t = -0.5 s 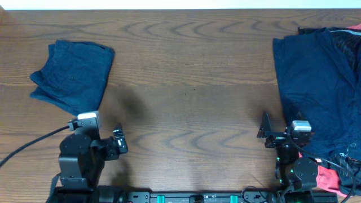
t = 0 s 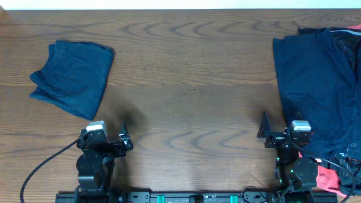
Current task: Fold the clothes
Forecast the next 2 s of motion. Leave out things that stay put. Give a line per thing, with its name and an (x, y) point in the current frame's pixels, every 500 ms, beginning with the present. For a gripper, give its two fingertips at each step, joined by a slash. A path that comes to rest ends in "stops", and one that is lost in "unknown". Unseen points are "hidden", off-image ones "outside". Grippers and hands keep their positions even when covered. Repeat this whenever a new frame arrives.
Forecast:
robot's left gripper: (95, 126)/(124, 122) (95, 116)/(124, 113) stops

